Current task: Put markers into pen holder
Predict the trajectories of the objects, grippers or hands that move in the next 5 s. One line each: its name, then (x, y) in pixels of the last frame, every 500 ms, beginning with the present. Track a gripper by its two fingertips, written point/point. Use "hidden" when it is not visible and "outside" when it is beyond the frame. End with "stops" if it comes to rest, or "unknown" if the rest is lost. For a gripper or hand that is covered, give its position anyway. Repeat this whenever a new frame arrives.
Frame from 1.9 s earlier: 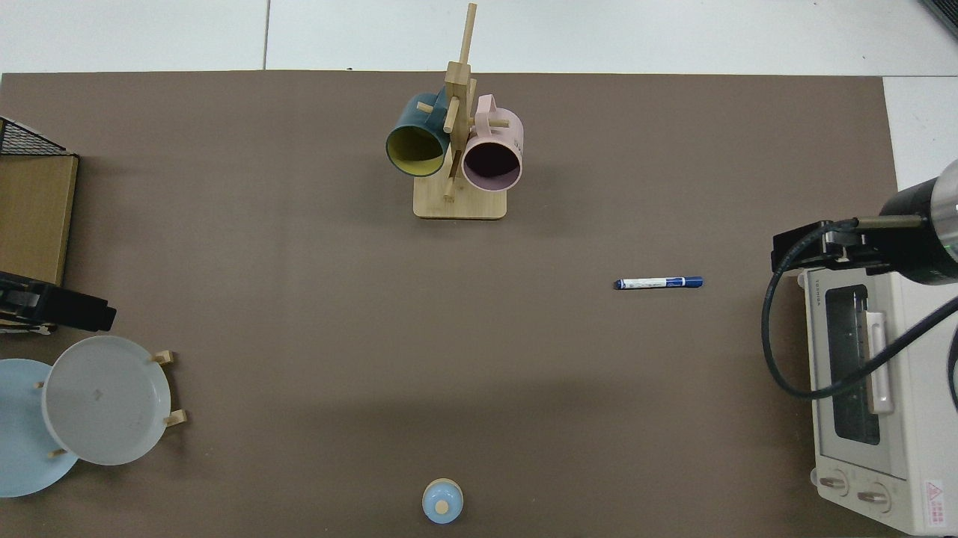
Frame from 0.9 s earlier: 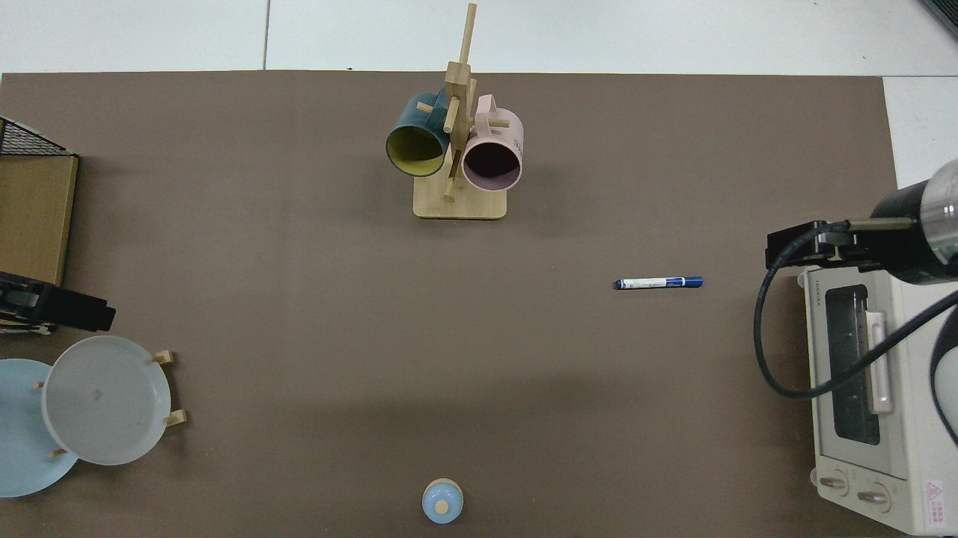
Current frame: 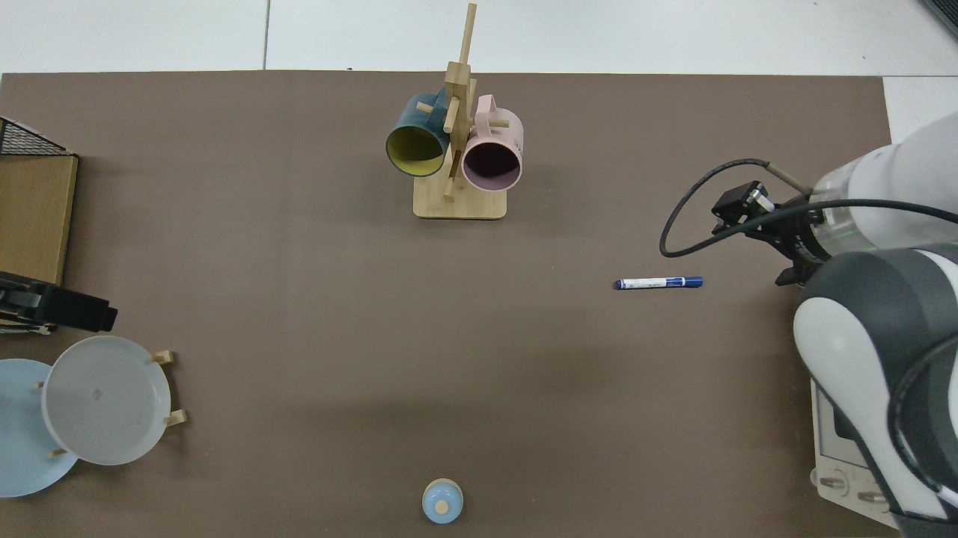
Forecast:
robot's left gripper: (105, 322)/(19, 305) (104, 322)/(17, 305) (104, 326)/(18, 309) (104, 335)/(18, 319) (104, 338)/(18, 321) (105, 338)/(19, 322) stops
robot's right gripper: (779, 276)/(720, 230) (725, 279)/(694, 221) (700, 281)/(689, 222) (685, 283)/(678, 229) (673, 293)/(665, 242) (672, 302)/(663, 253) (679, 301)/(670, 255) (670, 303)/(662, 262) (666, 287)/(664, 279) (675, 278)/(673, 269) (699, 266)/(695, 255)

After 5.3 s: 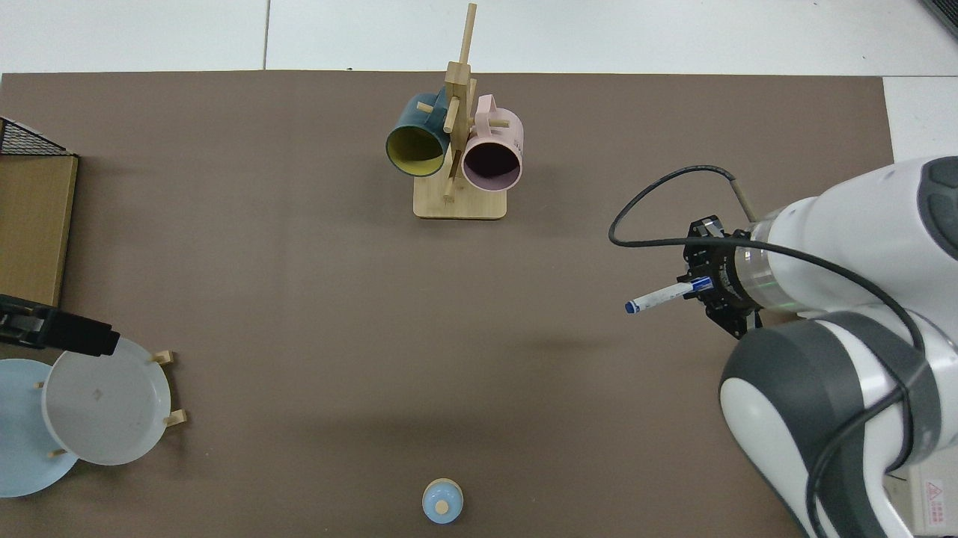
blue and white marker: (672, 293) (574, 347) (502, 344) (461, 343) (457, 338) (460, 334) (461, 329) (461, 324) (459, 322) stops
robot's left gripper: (107, 346)/(21, 328) (152, 352)/(68, 326) (230, 363)/(178, 302) (358, 361)/(328, 282) (404, 352)/(377, 280) (459, 348)/(438, 285) (458, 345)/(440, 291) (457, 340)/(446, 305) (457, 337)/(448, 308) stops
robot's right gripper: (689, 294)/(684, 282) (590, 347)/(585, 334) (526, 344)/(522, 331) (479, 347)/(475, 334) (480, 340)/(476, 327) (477, 339)/(473, 326) (480, 332)/(476, 319) (482, 328)/(477, 315) (475, 326)/(471, 312) stops

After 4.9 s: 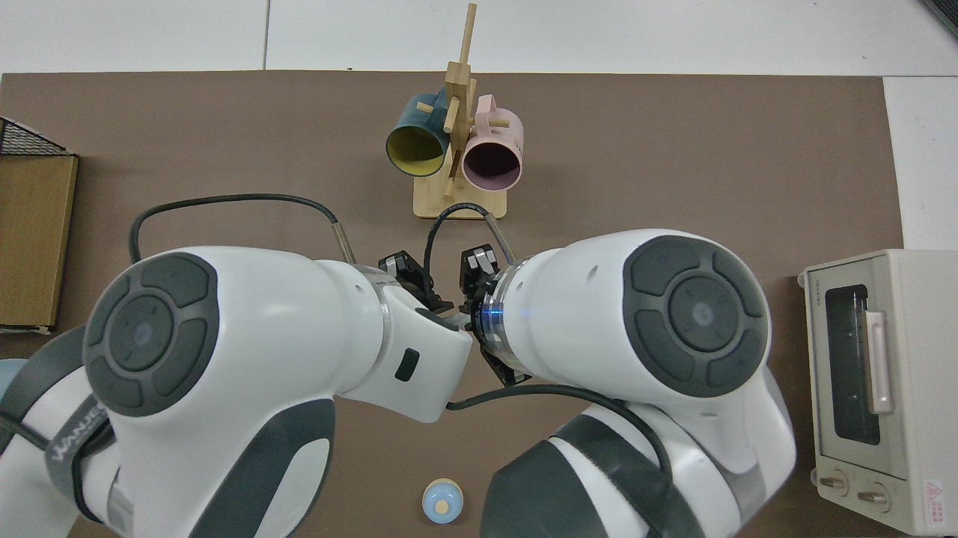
blue and white marker: (457, 318) (457, 317) (455, 315) (468, 304) (442, 290) (386, 291) (322, 294) (256, 286) (137, 277) (45, 272) hidden
robot's left gripper: (456, 336)/(447, 309) (454, 329)/(450, 316) (453, 329)/(448, 315) (445, 323)/(440, 310) (418, 307)/(412, 294) (359, 310)/(353, 297) (299, 320)/(291, 308) (240, 322)/(231, 309) (94, 311)/(84, 297) outside outside
robot's right gripper: (473, 323)/(468, 310) (472, 321)/(468, 308) (477, 328)/(467, 295) (549, 316)/(514, 244) (697, 291)/(635, 241) (784, 281)/(700, 265) (831, 270)/(745, 268) (856, 259)/(768, 252) (844, 256)/(757, 249) stops

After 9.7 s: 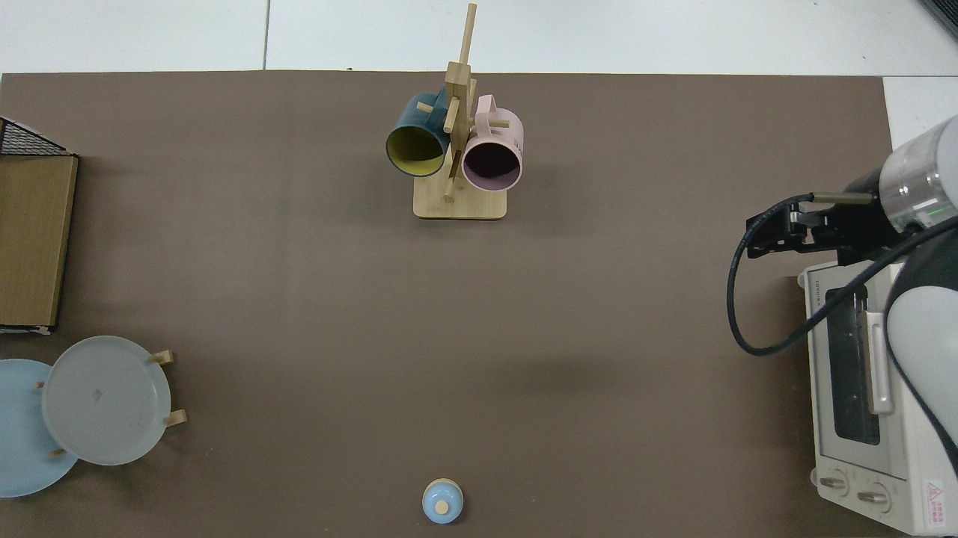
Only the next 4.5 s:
robot's left gripper: outside outside outside outside outside (109, 291)/(32, 245) (133, 286)/(51, 263) (109, 275)/(24, 258) (99, 274)/(11, 257) (98, 274)/(11, 257)

